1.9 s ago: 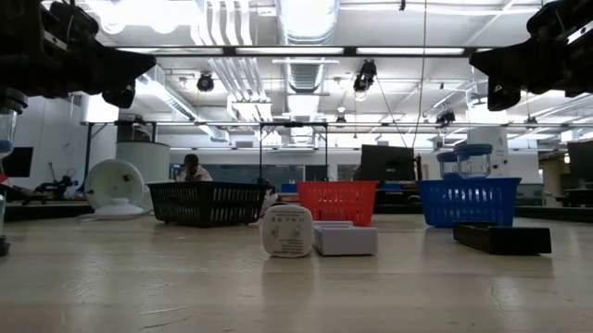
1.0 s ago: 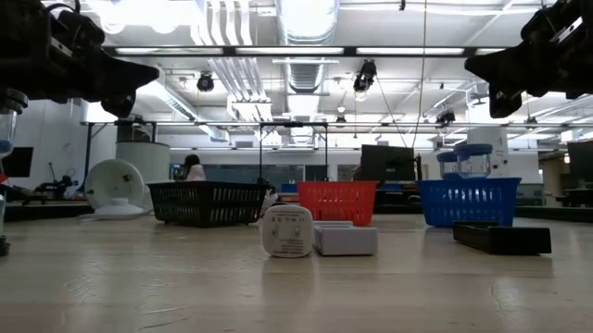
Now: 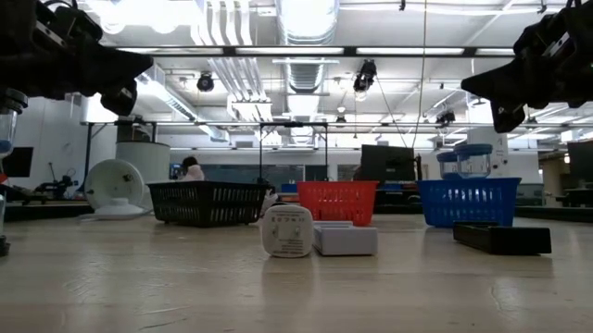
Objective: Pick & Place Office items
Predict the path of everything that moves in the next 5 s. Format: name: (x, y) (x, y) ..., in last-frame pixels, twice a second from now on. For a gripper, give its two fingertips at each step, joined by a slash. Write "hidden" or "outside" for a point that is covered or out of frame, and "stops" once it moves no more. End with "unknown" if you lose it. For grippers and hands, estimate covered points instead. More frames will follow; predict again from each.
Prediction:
robot's left gripper: (152, 69)/(152, 69) (152, 62)/(152, 62) (152, 61)/(152, 61) (152, 63)/(152, 62) (152, 63)/(152, 62) (152, 63)/(152, 63) (152, 66)/(152, 66) (152, 66)/(152, 66) (152, 68)/(152, 68) (150, 74)/(150, 74) (150, 83)/(149, 83)
robot's right gripper: (462, 85)/(462, 85) (459, 84)/(459, 84) (449, 44)/(449, 44) outside outside outside outside outside outside outside outside

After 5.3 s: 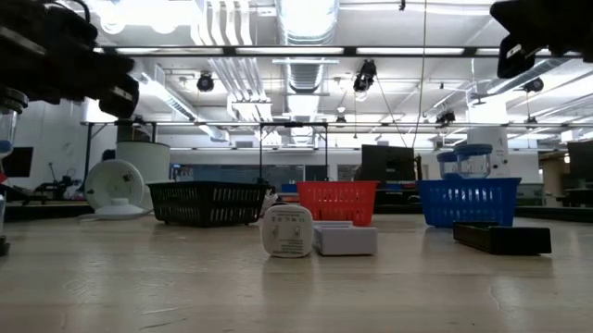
robot's left gripper: (131, 72)/(131, 72) (104, 39)/(99, 36) outside (117, 22)/(115, 18) (104, 53)/(103, 52) (76, 32)/(57, 20) (74, 76)/outside (45, 120)/outside (23, 123)/outside outside outside
robot's right gripper: (492, 10)/(492, 10) (491, 36)/(491, 36) (491, 34)/(491, 34) (490, 43)/(490, 43) (487, 52)/(487, 52) stops

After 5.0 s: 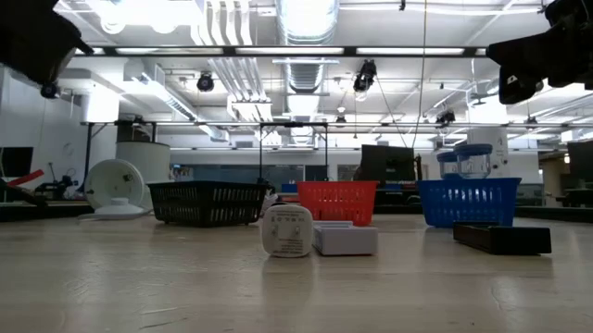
robot's left gripper: outside outside outside outside outside outside outside (209, 2)/outside outside outside outside
robot's right gripper: (487, 52)/(487, 52) (488, 51)/(488, 51) (488, 51)/(488, 51) (488, 51)/(488, 51) (488, 52)/(487, 52) (487, 52)/(487, 52) (487, 51)/(487, 52) (476, 60)/(476, 60) (468, 40)/(466, 42) outside outside

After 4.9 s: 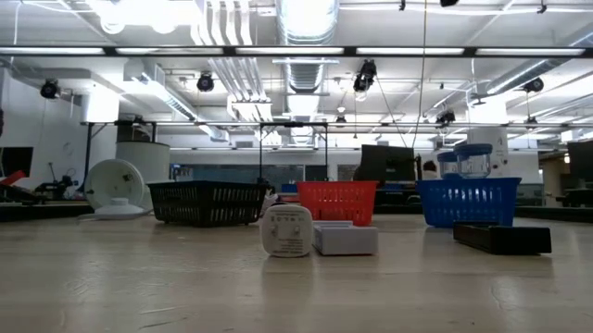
robot's left gripper: outside outside outside outside outside outside outside outside outside (149, 16)/(149, 15) (149, 64)/(149, 63)

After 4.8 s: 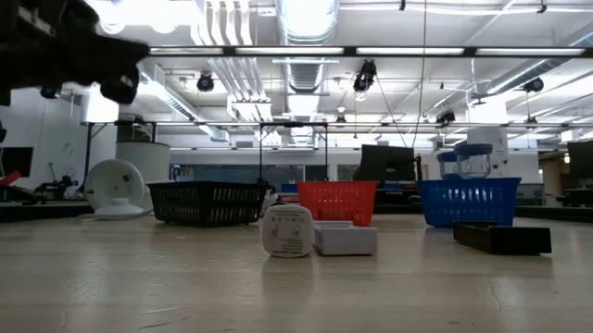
robot's left gripper: (150, 58)/(149, 58) (149, 63)/(149, 62) (149, 71)/(148, 70) (149, 72)/(148, 71) (150, 73)/(149, 72) (170, 42)/(169, 41) (221, 10)/(220, 9) outside outside outside outside
robot's right gripper: outside outside outside/(486, 3) (509, 2)/(493, 20) (497, 16)/(483, 33) (462, 15)/(451, 30) (435, 22)/(426, 37) (402, 22)/(395, 35) outside/(370, 5) outside/(347, 13) outside/(345, 10)

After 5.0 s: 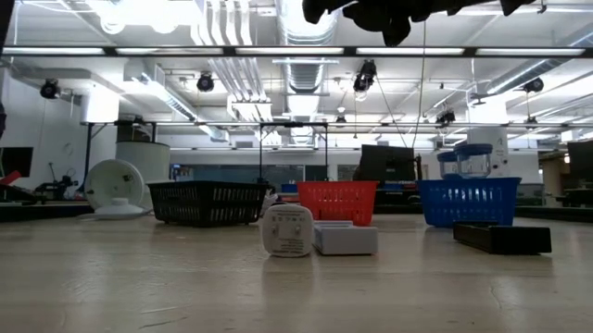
robot's right gripper: outside/(345, 10) outside/(336, 11) outside/(337, 12) outside/(344, 17) outside/(371, 5) outside/(371, 22) outside/(358, 8) outside outside outside outside

